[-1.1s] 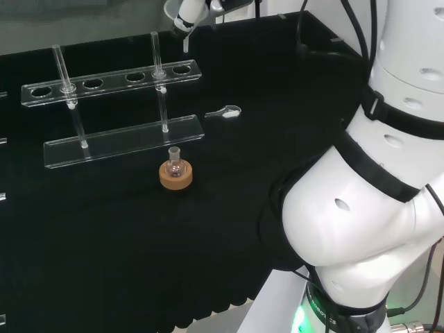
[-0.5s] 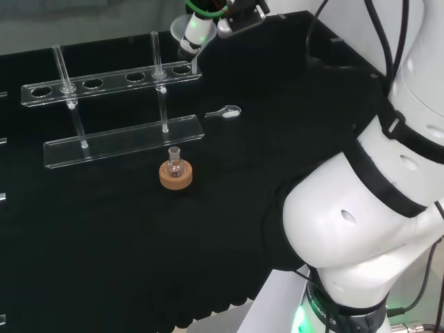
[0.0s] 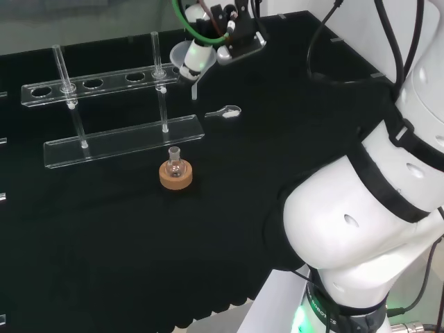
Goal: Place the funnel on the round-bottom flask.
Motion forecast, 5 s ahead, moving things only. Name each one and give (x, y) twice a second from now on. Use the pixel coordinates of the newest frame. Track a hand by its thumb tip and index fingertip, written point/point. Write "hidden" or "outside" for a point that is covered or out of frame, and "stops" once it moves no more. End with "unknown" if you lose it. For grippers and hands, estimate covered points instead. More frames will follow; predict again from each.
translucent plastic funnel: (194, 65) (187, 79) (180, 93) (173, 107) (173, 111) (173, 116) (173, 121) (170, 131) (169, 134) (173, 133) (173, 134)
robot hand: (185, 80)/(193, 59) (178, 95)/(186, 72) (172, 109)/(179, 86) (166, 123)/(172, 99) (166, 128)/(172, 103) (166, 132)/(172, 107) (166, 137)/(172, 112) (163, 145)/(169, 122) (162, 148)/(168, 125) (166, 147)/(172, 124) (166, 148)/(172, 125)

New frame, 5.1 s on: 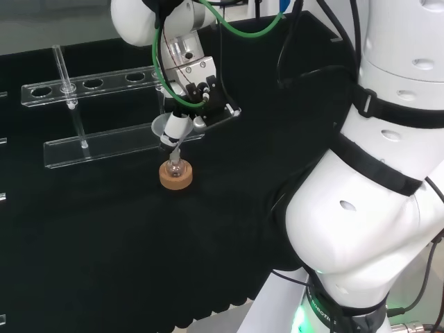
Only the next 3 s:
robot's hand: (168, 134) (166, 138) (167, 138) (168, 136) (168, 136) (166, 137) (162, 127)

